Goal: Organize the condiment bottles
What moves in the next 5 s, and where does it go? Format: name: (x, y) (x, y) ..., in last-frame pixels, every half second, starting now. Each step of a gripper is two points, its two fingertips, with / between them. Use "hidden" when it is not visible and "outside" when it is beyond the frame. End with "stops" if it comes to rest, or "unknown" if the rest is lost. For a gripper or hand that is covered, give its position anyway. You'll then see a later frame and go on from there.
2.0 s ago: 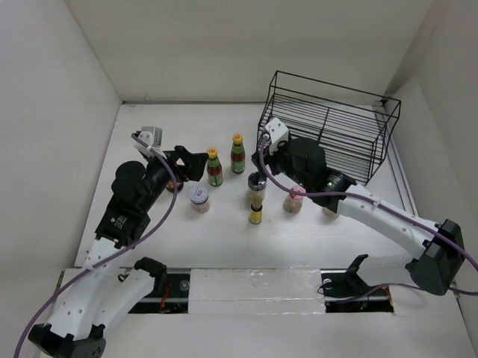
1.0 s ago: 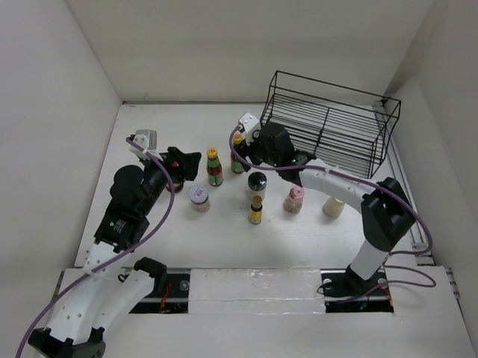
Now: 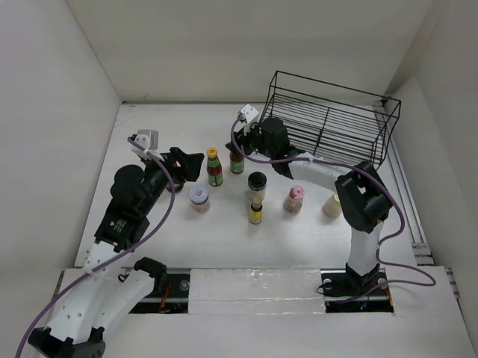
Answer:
green-label sauce bottle with yellow cap: (238, 154) (247, 129) (270, 64) (291, 40) (296, 64) (292, 82) (286, 84) stops
robot's right gripper: (225, 145)/(236, 135) (227, 142)/(233, 136) (254, 58)/(264, 53) (299, 14)/(310, 12) (294, 42)/(304, 40) (289, 65)/(298, 63) (284, 66)/(292, 64) (283, 58)/(303, 53) (233, 135)/(245, 123) (215, 167)/(226, 148) (202, 161)/(211, 147)

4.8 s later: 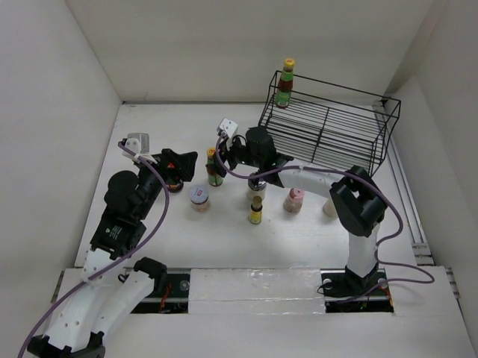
green-label sauce bottle with yellow cap: (214, 167) (214, 166) (227, 132) (304, 76) (321, 64) (317, 68) (309, 81) (306, 90) stops
robot's left gripper: (173, 152)/(195, 152) (175, 152)/(196, 153) (175, 152)/(196, 153) (177, 153)/(199, 154) (177, 153)/(199, 154) (177, 153)/(198, 154) (177, 153)/(198, 154) (177, 153)/(198, 154) (176, 153)/(198, 154) (160, 154)/(184, 149) (127, 163)/(151, 148)
robot's right gripper: (206, 165)/(216, 148) (203, 158)/(208, 151) (221, 120)/(227, 112) (314, 40)/(326, 36) (317, 43)/(327, 40) (312, 45)/(323, 42) (305, 56)/(314, 53) (300, 71)/(311, 68) (308, 58)/(331, 53) (283, 71)/(285, 70) (199, 160)/(209, 139)

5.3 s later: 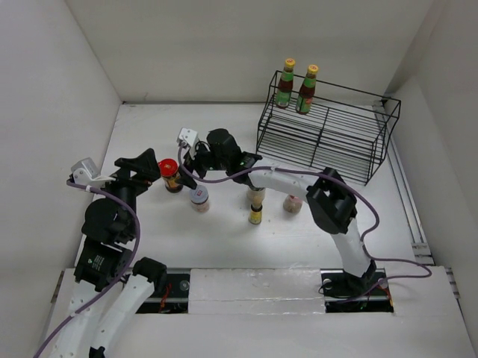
dark sauce jar with red lid: (171, 176) (171, 176) (171, 175) (200, 154) (276, 99) (336, 82) (340, 76) (334, 87) (329, 99) stops
robot's left gripper: (127, 164)/(150, 148) (125, 165)/(148, 149) (118, 167)/(140, 150) (121, 166)/(143, 149) (141, 159)/(166, 146) (147, 158)/(172, 147) (149, 157)/(174, 146) (150, 157)/(175, 146) (151, 157)/(176, 147) (151, 157)/(175, 148) (155, 156)/(178, 149)
robot's right gripper: (175, 180)/(184, 158) (162, 179)/(171, 158) (157, 175)/(164, 160) (180, 152)/(190, 138) (273, 82)/(288, 71) (332, 60)/(350, 55) (332, 56)/(350, 53) (322, 77)/(338, 74) (320, 80)/(340, 77) (324, 79)/(326, 78) (264, 175)/(280, 158)

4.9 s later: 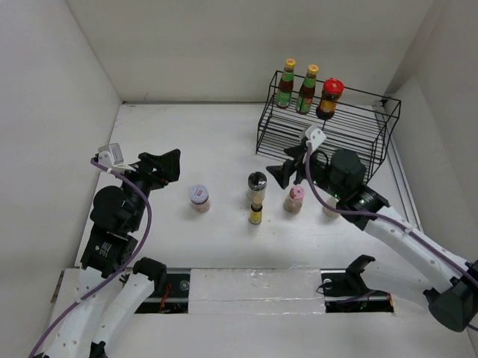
small yellow-label bottle: (256, 210) (256, 210) (258, 207) (261, 152) (278, 112) (278, 105) stops
clear shaker with black lid: (256, 187) (256, 187) (256, 187) (256, 187) (256, 187) (256, 187) (256, 187) (256, 187) (256, 187) (256, 184) (266, 159)
robot's right gripper: (266, 165)/(283, 150) (251, 207)/(264, 190) (251, 201)/(256, 195) (260, 144)/(266, 137) (275, 93)/(282, 89) (273, 95)/(280, 92) (269, 93)/(282, 86) (269, 118)/(286, 106) (251, 187)/(269, 170) (250, 187)/(261, 177) (260, 156)/(274, 145)

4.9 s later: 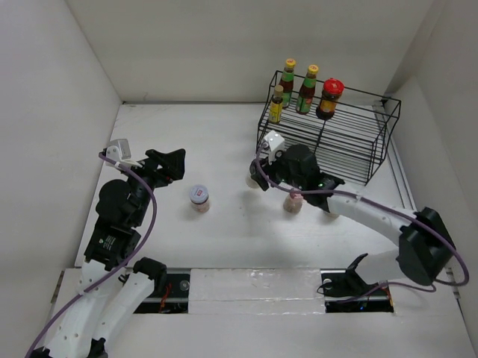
clear shaker with black lid: (256, 174) (297, 112) (299, 118) stops
short jar with white lid: (199, 198) (199, 198) (199, 198) (199, 198) (199, 198) (199, 198) (198, 199) (241, 152) (321, 128) stops
robot's right gripper: (252, 175)/(264, 163) (292, 113)/(310, 106) (293, 117)/(310, 112) (289, 112)/(312, 105) (240, 153)/(249, 143) (204, 209)/(213, 189) (187, 203)/(193, 188) (219, 163)/(231, 148) (310, 118)/(329, 113) (317, 115)/(334, 112) (310, 112)/(334, 109)

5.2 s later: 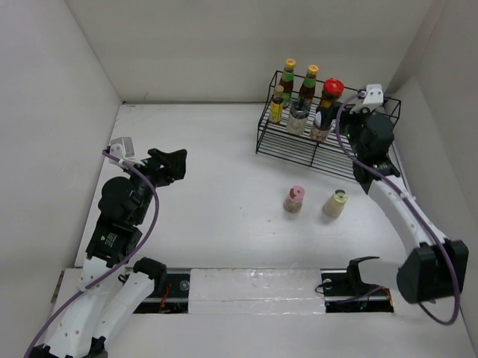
spice shaker with pink lid: (294, 199) (294, 199) (295, 195) (309, 167) (355, 123) (349, 128) (344, 132) stops
spice shaker with pale yellow lid: (335, 204) (335, 204) (335, 204) (335, 204) (335, 204) (335, 204) (335, 204) (335, 204) (338, 197) (348, 175) (372, 136)
robot's right gripper: (321, 107)/(345, 105) (286, 194)/(309, 186) (287, 200)/(304, 194) (300, 164)/(315, 161) (352, 119)/(369, 121) (339, 126)/(356, 127) (340, 129)/(360, 131) (338, 168)/(362, 172) (330, 197)/(346, 200) (349, 157)/(365, 160) (371, 129)/(386, 135)

